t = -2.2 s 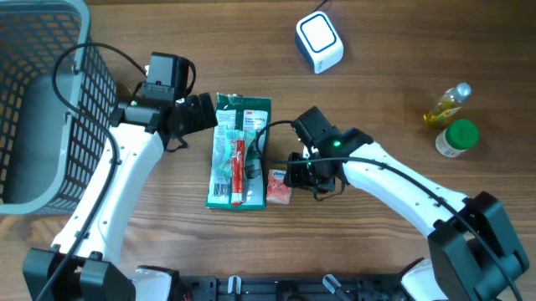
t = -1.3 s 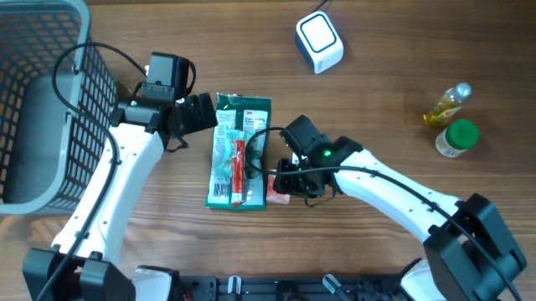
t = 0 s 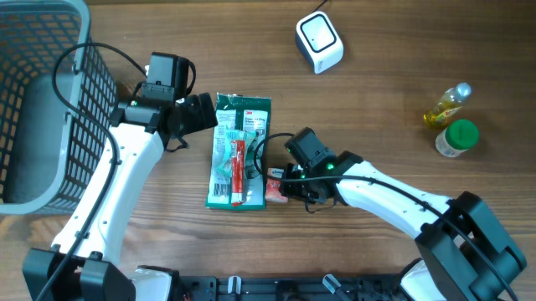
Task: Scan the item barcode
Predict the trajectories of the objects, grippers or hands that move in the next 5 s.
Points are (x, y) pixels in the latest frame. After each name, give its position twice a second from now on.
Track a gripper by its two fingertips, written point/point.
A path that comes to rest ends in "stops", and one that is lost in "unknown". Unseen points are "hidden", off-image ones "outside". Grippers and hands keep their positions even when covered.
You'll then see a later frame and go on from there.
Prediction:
small pink tissue packet: (277, 186) (277, 185) (278, 184) (278, 183) (282, 176) (292, 166) (292, 166) (292, 166) (292, 166) (289, 171) (288, 173)
robot's right gripper: (281, 189)/(290, 192) (281, 188)/(291, 191) (282, 186)/(291, 189) (281, 186)/(286, 188) (294, 174)/(294, 175) (300, 170)/(300, 170) (299, 169)/(301, 171) (298, 169)/(302, 171) (298, 169)/(303, 171) (294, 176)/(303, 180) (285, 166)/(313, 175)

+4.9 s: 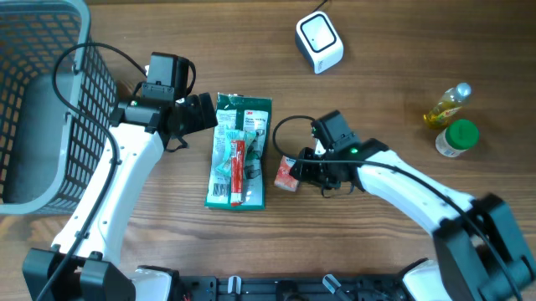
small pink tissue packet: (288, 173) (288, 173) (288, 173) (288, 173) (288, 173) (288, 172) (288, 170) (285, 171) (278, 177) (275, 188) (278, 194)
robot's right gripper: (290, 171)/(305, 176) (293, 165)/(318, 172) (301, 165)/(313, 170) (296, 168)/(307, 172) (295, 170)/(305, 174) (294, 174)/(302, 177) (295, 175)/(295, 175) (294, 170)/(294, 170) (285, 173)/(286, 173) (283, 183)/(283, 183) (288, 187)/(288, 186)

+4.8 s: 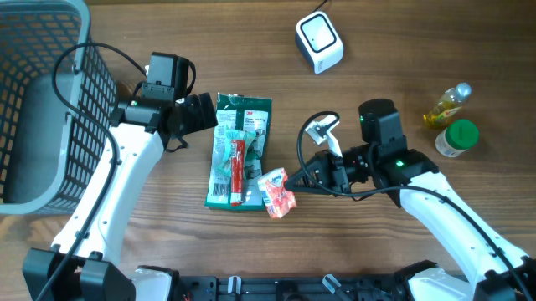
small pink tissue packet: (277, 193) (278, 194) (279, 196) (281, 186) (284, 176) (286, 172) (282, 171) (281, 160) (298, 155) (337, 91) (344, 27)
robot's right gripper: (287, 185)/(287, 185) (288, 187)/(288, 187) (290, 188)/(289, 187) (292, 182)/(292, 182) (295, 165)/(295, 165) (298, 162)/(298, 162) (295, 163)/(295, 163) (294, 158)/(294, 158) (306, 160)/(306, 160) (346, 95)/(347, 95) (364, 20)/(364, 20)

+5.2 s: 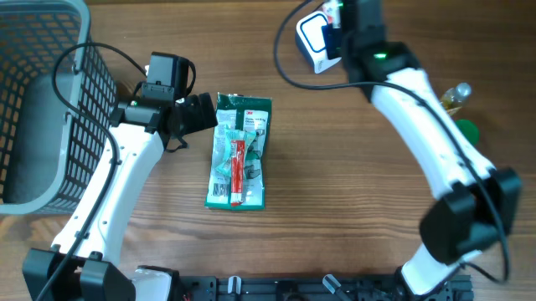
small pink tissue packet: (335, 12) hidden hidden (378, 85) (364, 159) (368, 164) (372, 169) (373, 170) (373, 170) (377, 170) (391, 170)
robot's right gripper: (342, 20)/(342, 20) (327, 26)/(327, 25) (337, 25)/(337, 24) (387, 87)/(387, 87) (368, 151)/(368, 151) (370, 159)/(370, 159) (354, 161)/(392, 160) (328, 148)/(356, 148) (338, 156)/(342, 157) (353, 171)/(356, 171) (371, 176)/(374, 177)

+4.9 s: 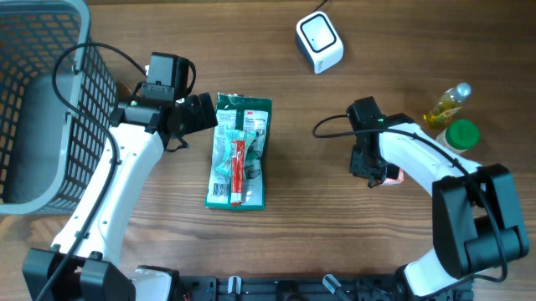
small pink tissue packet: (391, 170) (391, 169) (391, 169) (391, 169) (394, 168) (398, 164) hidden (399, 162) stops
robot's right gripper: (372, 175)/(374, 176) (343, 161)/(352, 163) (349, 171)/(354, 172) (364, 173)/(365, 174) (377, 179)/(377, 179) (386, 174)/(386, 174) (300, 152)/(303, 153) (249, 177)/(255, 176) (234, 189)/(246, 186) (231, 198)/(242, 196) (232, 201)/(239, 199)

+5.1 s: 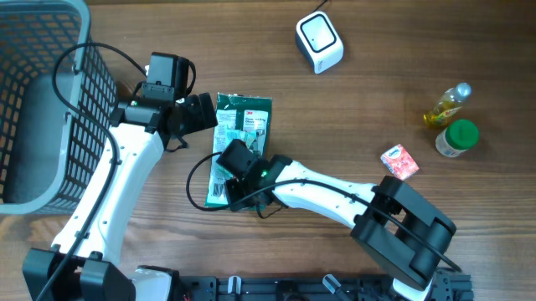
red stick sachet: (237, 172) (247, 163) (262, 147) (271, 133) (268, 129) (263, 131) (260, 133) (257, 135) stops
robot's left gripper: (165, 124)/(207, 113) (165, 124)/(207, 113) (165, 123)/(207, 113) (197, 114)/(232, 106) (243, 111)/(252, 111) (249, 110)/(254, 112) (258, 111)/(262, 113) (258, 109)/(261, 111) (258, 109)/(260, 110) (257, 108)/(260, 110) (258, 104)/(260, 106)
robot's right gripper: (235, 200)/(237, 200) (248, 190)/(248, 190) (266, 167)/(266, 167) (271, 168)/(272, 168) (266, 160)/(266, 160) (263, 165)/(263, 164) (261, 166)/(261, 165) (257, 170)/(257, 169) stops

